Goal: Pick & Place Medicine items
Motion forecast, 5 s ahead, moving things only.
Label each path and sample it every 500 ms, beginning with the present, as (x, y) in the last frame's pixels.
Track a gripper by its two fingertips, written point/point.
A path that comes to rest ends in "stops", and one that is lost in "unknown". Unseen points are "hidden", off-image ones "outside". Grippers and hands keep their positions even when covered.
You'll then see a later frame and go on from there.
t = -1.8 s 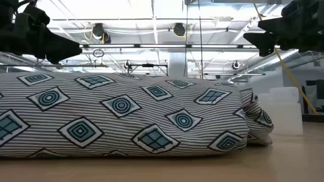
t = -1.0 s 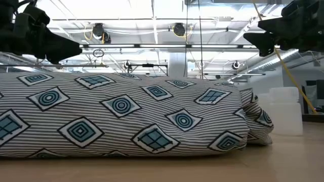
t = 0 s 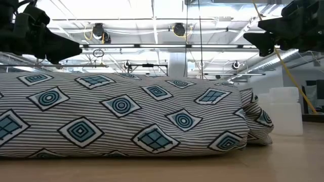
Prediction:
robot's right gripper: (257, 31)/(245, 40) (257, 31)/(245, 40) (257, 31)/(245, 40) (257, 31)/(245, 40) (257, 31)/(245, 40) (257, 31)/(245, 40) (262, 2)/(248, 19) outside/(249, 19) outside (319, 17)/(287, 41) outside

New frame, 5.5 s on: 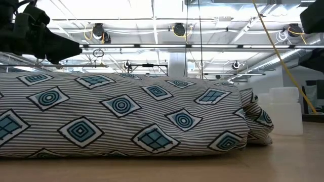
small clear bottle with red pills: hidden hidden hidden hidden (315, 81) (284, 70) (238, 58) hidden hidden hidden hidden
robot's right gripper: outside outside outside outside outside/(323, 69) (277, 51)/(270, 57) (233, 46)/(231, 50) (217, 58)/(219, 59) (225, 87)/(228, 88) (225, 96)/(228, 96) (220, 96)/(223, 95)

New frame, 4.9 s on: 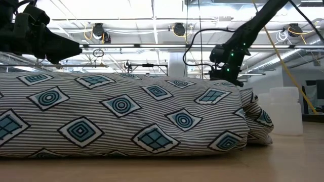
robot's right gripper: (221, 96)/(225, 96) (218, 96)/(221, 96) (221, 100)/(224, 100) (218, 99)/(221, 99) (218, 99)/(222, 99) (217, 95)/(221, 94) (214, 72)/(216, 72) (207, 37)/(206, 39) (224, 5)/(215, 14) outside outside/(220, 9)

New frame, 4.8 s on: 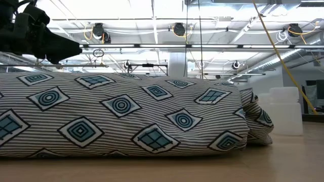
robot's right gripper: outside (247, 30)/(233, 34) (270, 64)/(251, 65) (277, 87)/(256, 84) (277, 93)/(259, 92) (273, 94)/(258, 93) (271, 86)/(257, 87) (278, 85)/(263, 88) (276, 85)/(262, 87) (275, 85)/(262, 87) (271, 87)/(259, 88)

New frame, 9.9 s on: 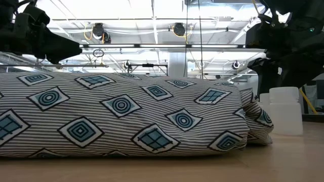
white plastic medicine bottle: (269, 110) (269, 110) (268, 110) (267, 109) (247, 94) (227, 82) (226, 85) hidden hidden hidden hidden
robot's right gripper: (274, 89)/(261, 90) (274, 89)/(261, 90) (272, 90)/(263, 90) (269, 88)/(261, 89) (250, 76)/(245, 78) (230, 71)/(230, 72) (227, 69)/(230, 69) (231, 86)/(235, 86) (229, 95)/(232, 94) (231, 97)/(234, 97) (230, 97)/(235, 96)

